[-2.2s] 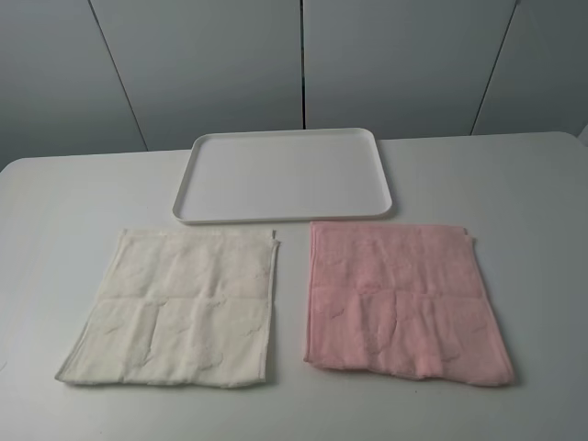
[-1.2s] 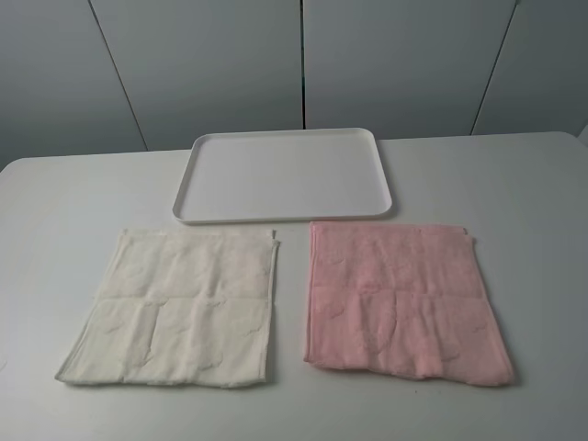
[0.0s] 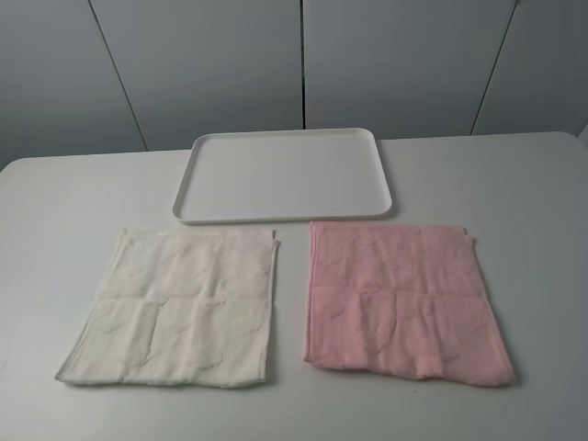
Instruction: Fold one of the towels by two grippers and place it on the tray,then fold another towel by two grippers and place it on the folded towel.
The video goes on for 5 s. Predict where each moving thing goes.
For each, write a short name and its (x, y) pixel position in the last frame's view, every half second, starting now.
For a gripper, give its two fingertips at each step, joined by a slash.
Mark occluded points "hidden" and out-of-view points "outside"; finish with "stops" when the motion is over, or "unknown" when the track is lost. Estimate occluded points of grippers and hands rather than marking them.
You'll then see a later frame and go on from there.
left gripper: outside outside outside outside (81, 142)/(77, 142) (148, 206)/(149, 188) (229, 282)/(234, 241) (289, 343)/(298, 286) (297, 364)/(306, 307) (305, 386)/(314, 327) (309, 397)/(319, 338)
right gripper: outside outside outside outside (518, 173)/(522, 173) (516, 219)/(522, 194) (514, 274)/(523, 219) (514, 321)/(522, 243) (519, 349)/(519, 266) (524, 376)/(515, 289) (524, 389)/(512, 300)

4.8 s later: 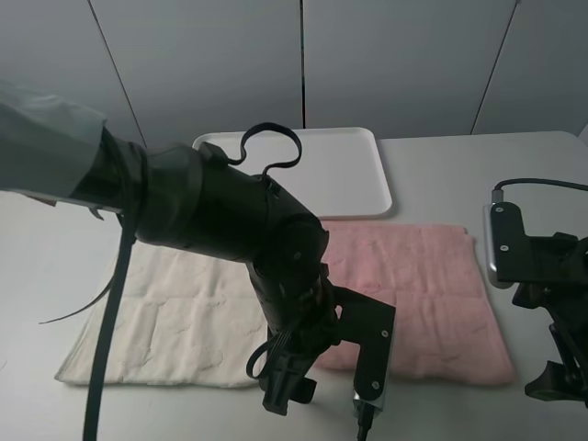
left gripper: (309, 397)/(318, 338) (310, 398)/(319, 339) (311, 398)/(320, 339) (311, 397)/(320, 338) (310, 396)/(319, 337) (309, 395)/(318, 336) (309, 395)/(318, 336) (309, 395)/(318, 336) (309, 395)/(318, 336) (312, 389)/(320, 332) (311, 385)/(319, 331)
right gripper: (526, 390)/(514, 301) (522, 387)/(511, 298) (522, 409)/(513, 319) (506, 428)/(500, 344) (507, 439)/(500, 356) (503, 437)/(498, 357) (503, 439)/(495, 360) (494, 433)/(488, 366) (480, 390)/(478, 369) (478, 383)/(477, 369) (478, 383)/(477, 369)

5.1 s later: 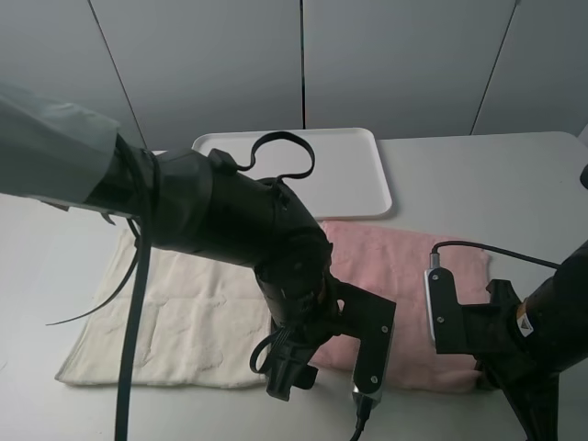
pink towel: (401, 308) (401, 308) (401, 308) (400, 309) (402, 304) (408, 287) (411, 274) stops
left gripper: (311, 384)/(319, 331) (309, 361)/(312, 352) (311, 350)/(312, 345) (311, 351)/(312, 347) (314, 342)/(316, 337) (324, 299)/(326, 294) (333, 269)/(333, 265) (334, 259)/(325, 253) (328, 256)/(304, 248) (326, 258)/(291, 248) (326, 264)/(285, 251)
right gripper: (478, 383)/(477, 369) (478, 383)/(477, 369) (478, 383)/(477, 369) (475, 379)/(476, 364) (478, 361)/(483, 347) (479, 338)/(484, 328) (475, 310)/(479, 302) (471, 286)/(471, 275) (472, 272)/(462, 252) (472, 268)/(475, 248) (472, 274)/(508, 261)

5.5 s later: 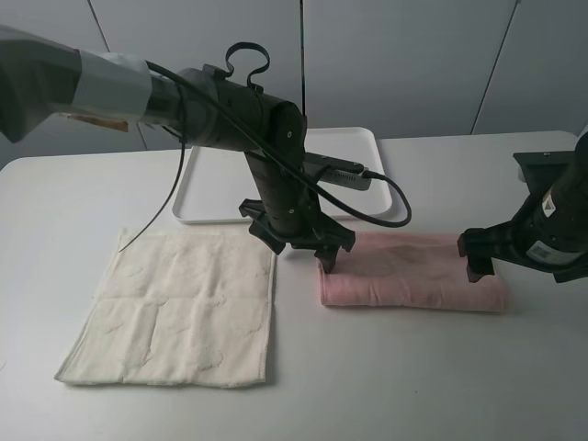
right gripper: (472, 280)/(542, 276) (465, 261)/(546, 258) (458, 257)/(535, 249) (470, 258)/(544, 265) (462, 274)/(532, 278) (458, 277)/(526, 279) (457, 281)/(519, 282) (462, 280)/(499, 279) (471, 279)/(485, 272) stops

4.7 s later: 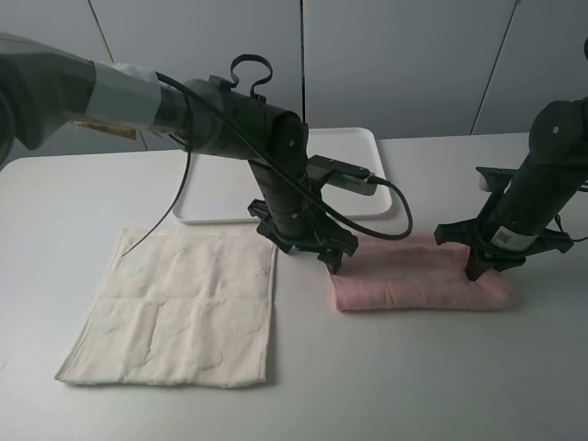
pink towel: (420, 272) (420, 272) (416, 277) (418, 271) (404, 268) (394, 263) (381, 261) (373, 262) stops
left gripper: (334, 273)/(287, 252) (334, 273)/(288, 252) (331, 273)/(286, 251) (329, 274)/(283, 251) (328, 274)/(283, 251) (328, 274)/(282, 251) (327, 273)/(281, 251) (326, 273)/(280, 251) (320, 267)/(274, 245) (303, 232)/(255, 210) (279, 190)/(227, 166)
right gripper: (471, 279)/(485, 272) (471, 279)/(485, 272) (469, 287)/(483, 278) (470, 266)/(483, 258) (436, 252)/(449, 246) (418, 237)/(431, 232) (388, 235)/(401, 233) (366, 232)/(382, 241) (354, 231)/(373, 247) (345, 231)/(375, 254) (340, 225)/(379, 254)

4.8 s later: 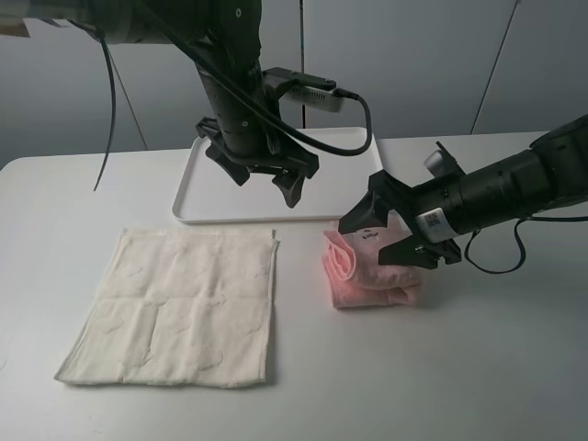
pink towel: (371, 263) (371, 263) (371, 263) (371, 263) (371, 263) (371, 264) (367, 256) (341, 203) (301, 112) (258, 128) (279, 158)
left gripper: (291, 207)/(242, 185) (259, 164)/(205, 139) (218, 128)/(161, 103) (168, 128)/(103, 106) (118, 164)/(53, 146) (91, 159)/(20, 141) (92, 160)/(21, 142) (92, 163)/(22, 144) (92, 162)/(23, 144) stops
right gripper: (340, 231)/(379, 259) (347, 216)/(388, 243) (381, 202)/(430, 220) (398, 228)/(450, 241) (379, 252)/(430, 264) (371, 261)/(414, 267) (376, 253)/(388, 248) (348, 191)/(358, 188) (309, 98)/(318, 96) (265, 115)/(274, 114) (287, 151)/(295, 149)

